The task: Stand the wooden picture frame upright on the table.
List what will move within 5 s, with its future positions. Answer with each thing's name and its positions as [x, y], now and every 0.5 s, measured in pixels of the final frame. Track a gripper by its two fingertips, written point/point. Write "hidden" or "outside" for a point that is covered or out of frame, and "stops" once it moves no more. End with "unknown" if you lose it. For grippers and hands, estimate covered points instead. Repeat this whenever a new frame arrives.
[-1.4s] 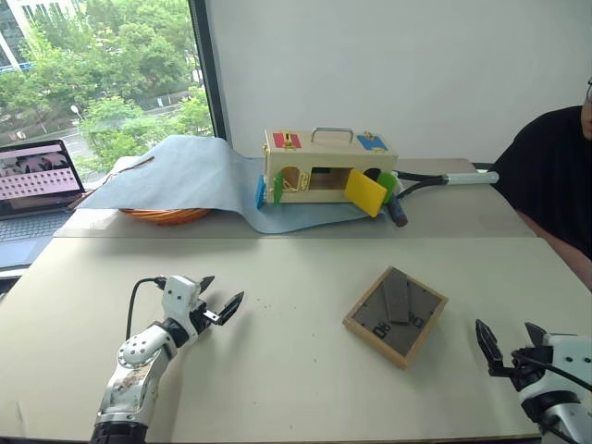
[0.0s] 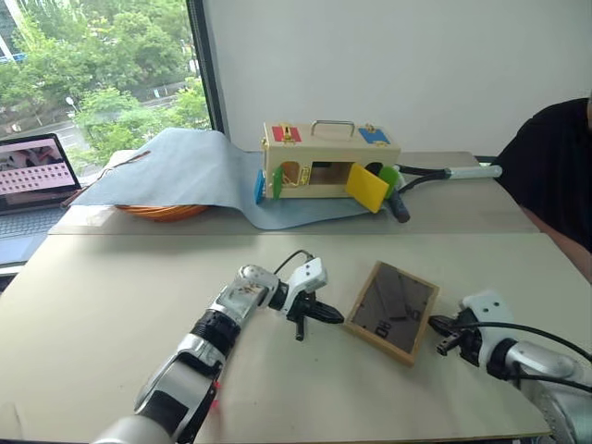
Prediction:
wooden picture frame: [391, 313] [335, 312] [308, 324] [300, 323] [303, 324] [307, 325] [307, 328] [285, 287] [302, 280] [307, 280] [315, 282]
left gripper: [342, 318]/[344, 321] [301, 337]/[302, 339] [271, 337]/[272, 340] [267, 324]/[267, 327] [273, 333]/[277, 334] [279, 343]/[288, 342] [286, 352]/[296, 351] [271, 315]/[278, 310] [281, 308]/[288, 305] [284, 308]/[292, 305] [290, 309]/[298, 307]
right gripper: [428, 321]/[431, 318] [362, 304]/[364, 300] [336, 315]/[338, 311] [335, 339]/[336, 335] [338, 335]/[339, 331] [342, 330]/[342, 326] [339, 329]/[339, 325] [351, 292]/[353, 288] [321, 282]/[327, 262] [306, 287]/[312, 259] [315, 287]/[319, 252]

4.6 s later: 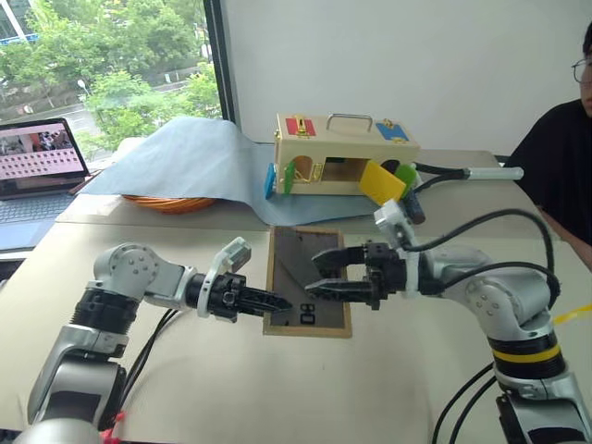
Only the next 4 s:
wooden picture frame: [307, 280] [316, 283] [299, 277] [302, 279] [298, 274] [289, 265] [318, 235] [324, 251] [323, 261]
left gripper: [284, 308]/[292, 305] [291, 310]/[300, 308] [277, 304]/[284, 301] [279, 304]/[286, 301] [275, 297]/[282, 294] [248, 286]/[254, 283] [204, 234]/[213, 239] [210, 248]/[234, 267] [213, 255]/[237, 277]
right gripper: [304, 288]/[311, 259] [318, 287]/[321, 251] [363, 256]/[377, 219] [332, 272]/[334, 238] [324, 261]/[319, 238] [312, 256]/[309, 236] [324, 260]/[336, 248] [321, 280]/[332, 275] [321, 299]/[335, 284]

